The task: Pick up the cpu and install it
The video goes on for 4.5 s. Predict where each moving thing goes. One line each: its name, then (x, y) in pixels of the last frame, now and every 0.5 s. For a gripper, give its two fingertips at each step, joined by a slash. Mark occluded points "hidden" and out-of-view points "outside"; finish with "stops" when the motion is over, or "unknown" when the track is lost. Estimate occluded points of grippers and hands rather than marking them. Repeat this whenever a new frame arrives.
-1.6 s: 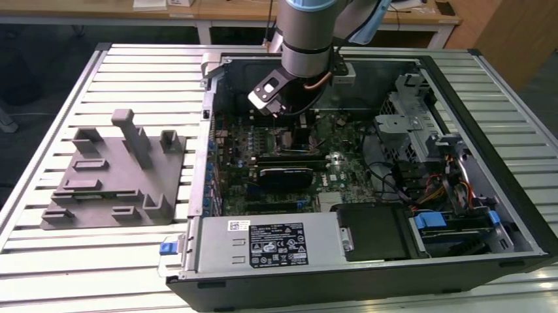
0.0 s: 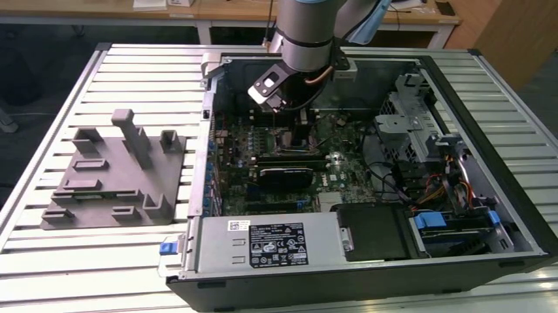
gripper: (296, 151)/(294, 135) (296, 148)/(294, 139) (295, 145)/(295, 142) (295, 143)/(295, 143) (295, 142)/(295, 142) (296, 138)/(296, 138) (296, 137)/(296, 137) (298, 136)/(298, 136) (299, 132)/(299, 132) (299, 129)/(299, 129)

